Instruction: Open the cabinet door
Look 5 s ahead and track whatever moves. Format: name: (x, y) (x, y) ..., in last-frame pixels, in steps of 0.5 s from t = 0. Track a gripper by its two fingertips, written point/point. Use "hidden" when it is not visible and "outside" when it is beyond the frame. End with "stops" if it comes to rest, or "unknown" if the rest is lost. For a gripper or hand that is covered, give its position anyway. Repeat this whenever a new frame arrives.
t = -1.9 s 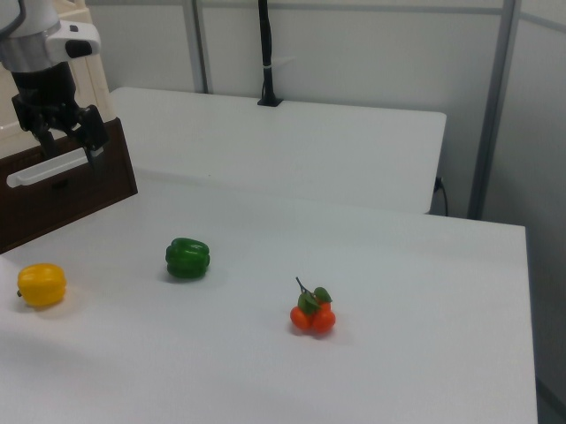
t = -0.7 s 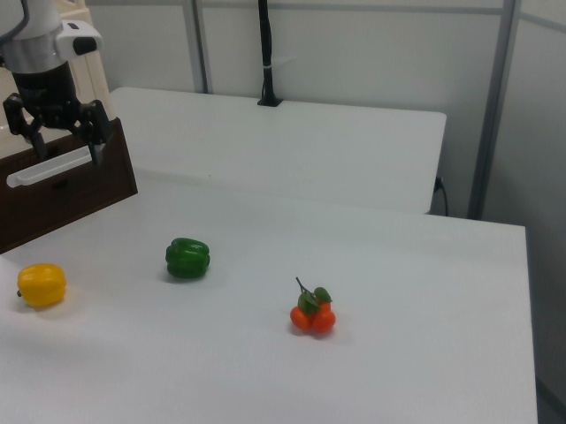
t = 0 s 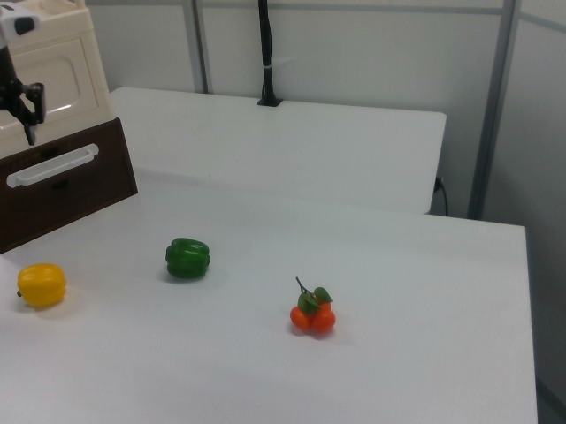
cream cabinet door: (35, 89) (35, 89) (35, 89) (35, 89) (35, 89) (35, 89) (35, 89) (35, 89) (39, 92) (43, 96) (57, 96)
gripper: (32, 143)/outside outside outside outside outside outside outside outside outside (2, 107)/outside (58, 120)/(57, 121)

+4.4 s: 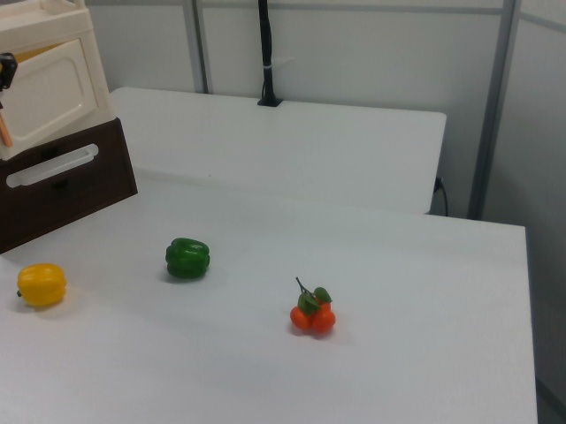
cream cabinet door: (42, 95) (56, 96) (70, 97) (80, 98) (80, 98) (83, 98) (88, 98) (94, 97) (102, 95) (112, 93) (115, 92)
gripper: outside (53, 119)/(51, 119) (93, 110)/(90, 111) (111, 102)/(107, 103) (94, 100)/(62, 108) (80, 83)/(29, 95) (102, 82)/(54, 94) (127, 91)/(80, 102) (161, 90)/(116, 101) (158, 139)/(107, 148) (108, 158)/(49, 158)

